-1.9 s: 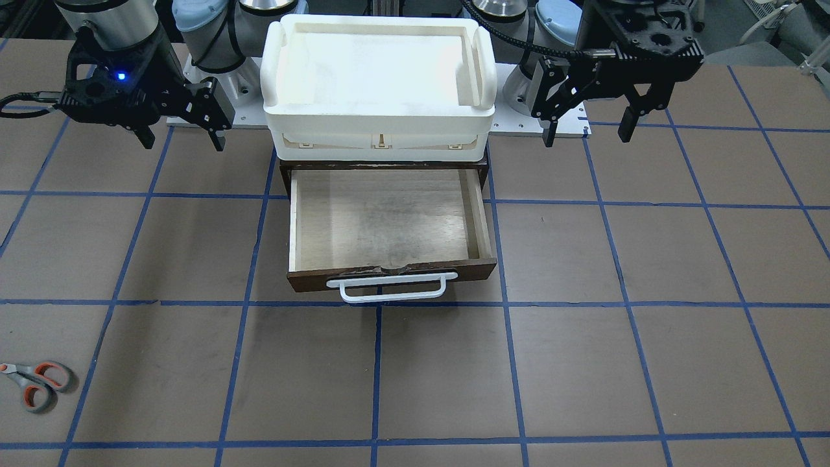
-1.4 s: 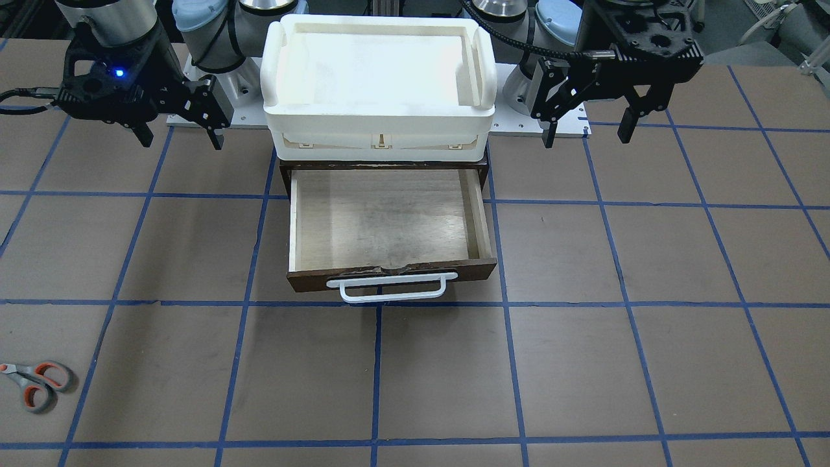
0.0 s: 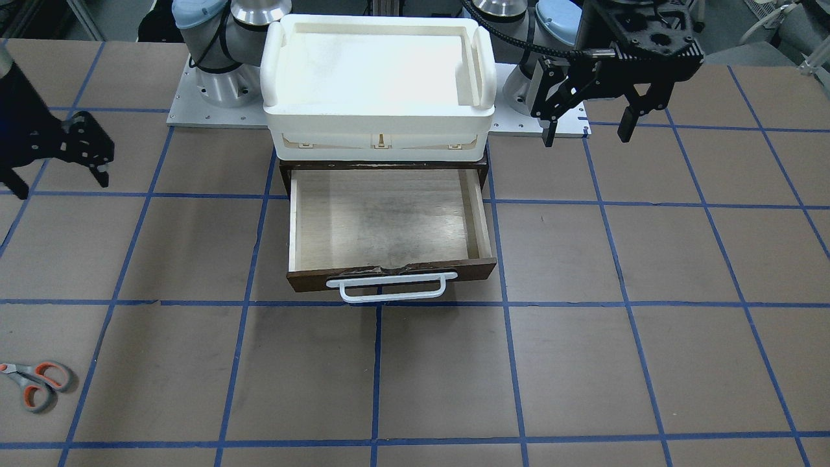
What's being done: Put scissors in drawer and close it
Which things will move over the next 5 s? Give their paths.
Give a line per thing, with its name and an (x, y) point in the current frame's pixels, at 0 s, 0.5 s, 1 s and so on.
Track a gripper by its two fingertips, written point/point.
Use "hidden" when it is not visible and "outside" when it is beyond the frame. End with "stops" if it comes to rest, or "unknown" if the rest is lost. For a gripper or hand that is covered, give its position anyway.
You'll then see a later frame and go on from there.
orange and grey scissors: (13, 379) (13, 379) (13, 379) (13, 379) (13, 379) (13, 379) (13, 379) (13, 379) (12, 377) (9, 369) (8, 360)
robot's right gripper: (128, 185)/(61, 197) (59, 245)/outside (39, 287)/outside (52, 305)/(17, 350) (58, 317)/(34, 363) (60, 321)/(38, 367) (66, 322)/(47, 368) (70, 323)/(54, 366) (65, 338)/(57, 359) (52, 343)/(47, 357) (39, 334)/(34, 349)

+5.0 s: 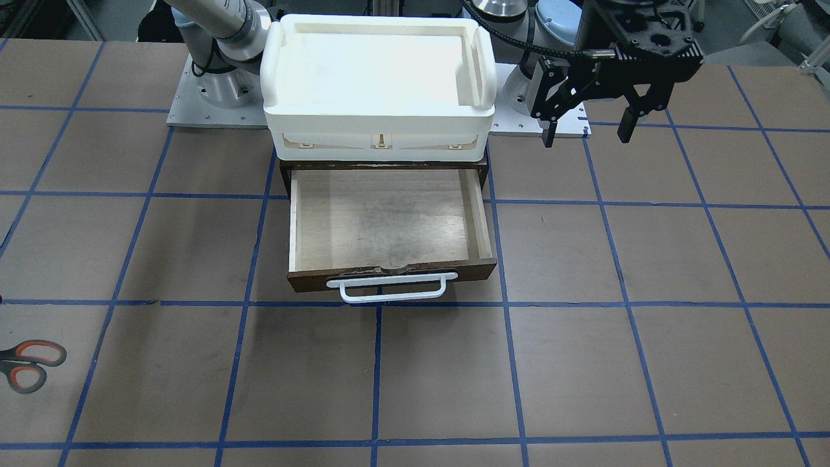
orange and grey scissors: (6, 361) (98, 321) (189, 282) (262, 253) (315, 236) (368, 219) (369, 232) (369, 245) stops
robot's left gripper: (621, 136)/(550, 142) (621, 135)/(550, 142) (621, 135)/(551, 141) (620, 134)/(550, 141) (605, 139)/(538, 143) (584, 140)/(520, 141) (584, 136)/(519, 137) (583, 138)/(519, 139) (583, 139)/(519, 140) (582, 148)/(518, 150) (558, 190)/(496, 196)
robot's right gripper: (39, 334)/(33, 349) (74, 303)/(68, 319) (170, 261)/(165, 278) (286, 228)/(282, 245) (345, 205)/(344, 221) (372, 203)/(372, 217) (372, 205)/(374, 219) (369, 191)/(372, 227) (370, 178)/(350, 225) (341, 200)/(286, 223) (263, 199)/(200, 204)

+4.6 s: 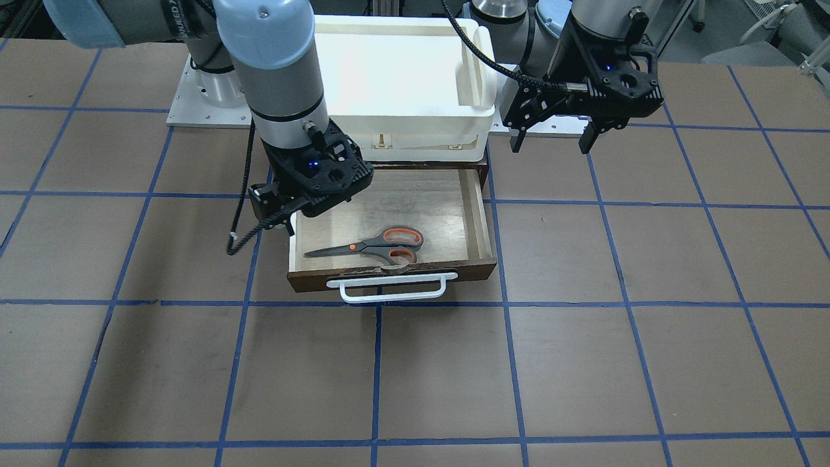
orange and grey scissors: (370, 248) (370, 248) (370, 248) (370, 248) (370, 248) (370, 248) (370, 248) (368, 242) (367, 235) (366, 230) hidden
wooden drawer with white handle: (390, 232) (390, 232) (390, 232) (390, 232) (390, 232) (390, 232) (390, 232) (389, 227) (388, 221) (386, 213) (385, 194)
robot's left gripper: (581, 152)/(517, 154) (549, 197)/(488, 204) (492, 234)/(432, 243) (468, 274)/(408, 284) (459, 294)/(403, 303) (456, 310)/(401, 315) (445, 309)/(393, 313) (444, 301)/(395, 304) (437, 285)/(389, 289) (436, 258)/(387, 262) (430, 225)/(381, 229)
robot's right gripper: (331, 203)/(274, 222) (255, 197)/(192, 201) (242, 194)/(179, 196) stops

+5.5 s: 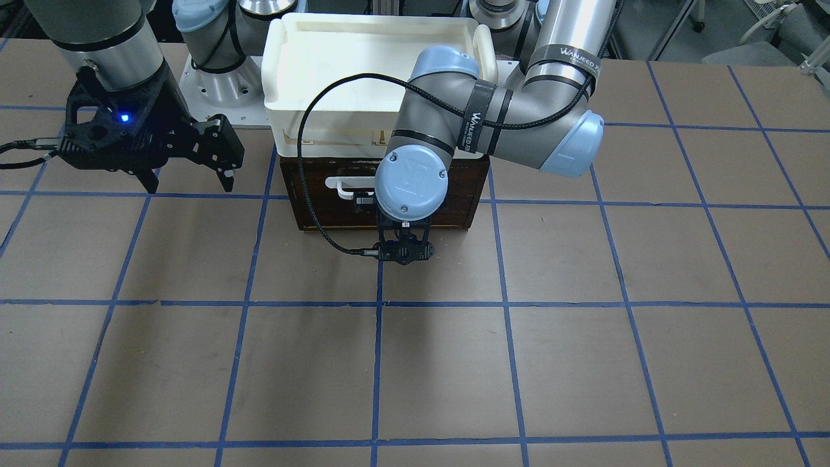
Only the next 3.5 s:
robot's left gripper: (430, 192)/(383, 195) (432, 202)/(383, 204) (456, 238)/(403, 240) (510, 190)/(445, 185) (555, 150)/(489, 145) (589, 167)/(522, 164) stops

